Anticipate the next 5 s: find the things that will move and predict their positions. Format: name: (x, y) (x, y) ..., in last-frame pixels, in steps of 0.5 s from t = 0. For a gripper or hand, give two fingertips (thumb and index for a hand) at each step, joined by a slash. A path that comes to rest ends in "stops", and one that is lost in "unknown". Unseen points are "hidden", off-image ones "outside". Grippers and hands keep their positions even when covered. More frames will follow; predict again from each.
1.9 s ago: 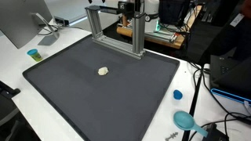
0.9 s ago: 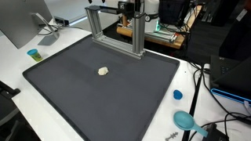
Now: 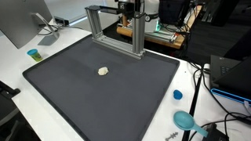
gripper: outside/(115, 1) outside/(119, 1) (111, 1)/(124, 4) (113, 3)/(125, 5) (117, 4)/(129, 8) (117, 4)/(129, 8) (117, 5)/(130, 8) (118, 5)/(130, 9) (118, 3)/(129, 6) (118, 3)/(127, 6) (120, 5)/(127, 7)

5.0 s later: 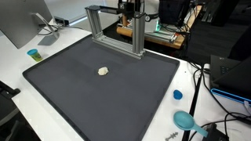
wooden roller with black grip block: (125, 20) (125, 20) (125, 20) (124, 20) (124, 20) (120, 18) (99, 4) (90, 3) (87, 7) (86, 12) (99, 29)
gripper: (120, 5)/(127, 7) (120, 5)/(127, 7) (120, 6)/(127, 8) (119, 6)/(126, 8) (121, 6)/(126, 7) (117, 4)/(123, 6) outside outside outside outside (95, 16)/(100, 18)

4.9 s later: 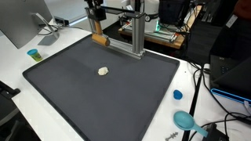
wooden roller with black grip block: (98, 27) (102, 41) (101, 44) (98, 51) (97, 56) (97, 59) (97, 59) (99, 59) (103, 56) (105, 51) (104, 54)
human hand: outside outside outside outside outside (225, 1)/(219, 3) (232, 2)/(225, 7) (236, 4)/(228, 10) (235, 1)/(228, 7) outside outside
gripper: (92, 12)/(98, 14) (95, 27)/(101, 29) (95, 31)/(101, 33) (91, 38)/(97, 40) (91, 44)/(97, 47) (90, 47)/(95, 50) (91, 47)/(96, 50) (92, 47)/(98, 50) (97, 45)/(103, 49) (97, 38)/(103, 40) (96, 38)/(103, 41)

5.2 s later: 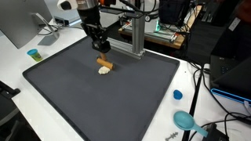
wooden roller with black grip block: (103, 55) (102, 59) (99, 61) (95, 60) (91, 60) (94, 60) (97, 60) (100, 57) (103, 54) (102, 54) (101, 56)
human hand: outside (222, 1)/(215, 5) (223, 5)/(214, 13) outside outside outside (231, 1)/(223, 7) outside outside outside outside
gripper: (96, 44)/(103, 46) (94, 48)/(101, 51) (92, 50)/(98, 53) (89, 52)/(95, 55) (84, 47)/(89, 51) (88, 44)/(94, 47) (91, 49)/(96, 52) (95, 47)/(101, 50) (100, 45)/(106, 48) (95, 41)/(102, 44) (94, 44)/(100, 47)

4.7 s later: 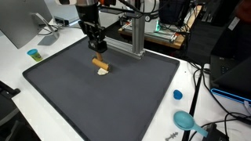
wooden roller with black grip block: (99, 56) (103, 56) (102, 55) (102, 55) (102, 58) (100, 60) (99, 61) (96, 61) (94, 61) (97, 60) (100, 58)
gripper: (93, 43)/(99, 46) (97, 45)/(102, 48) (95, 43)/(101, 45) (97, 43)/(102, 45) (96, 46)/(102, 48) (96, 47)/(101, 50) (93, 49)/(98, 52) (90, 52)/(94, 55) (88, 49)/(93, 53) (92, 48)/(97, 51) (94, 46)/(100, 49)

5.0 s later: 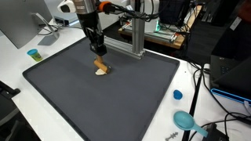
wooden roller with black grip block: (100, 58) (105, 55) (108, 48) (114, 40) (118, 35) (103, 42) (105, 50) (102, 54) (102, 54) (106, 54) (104, 54)
gripper: (94, 46)/(100, 49) (97, 45)/(103, 49) (102, 44)/(107, 47) (106, 26)/(115, 27) (111, 22)/(122, 22) (96, 29)/(107, 29) (103, 41)/(113, 39) (93, 43)/(101, 38) (100, 45)/(106, 40) (103, 45)/(109, 40) (97, 45)/(104, 41)

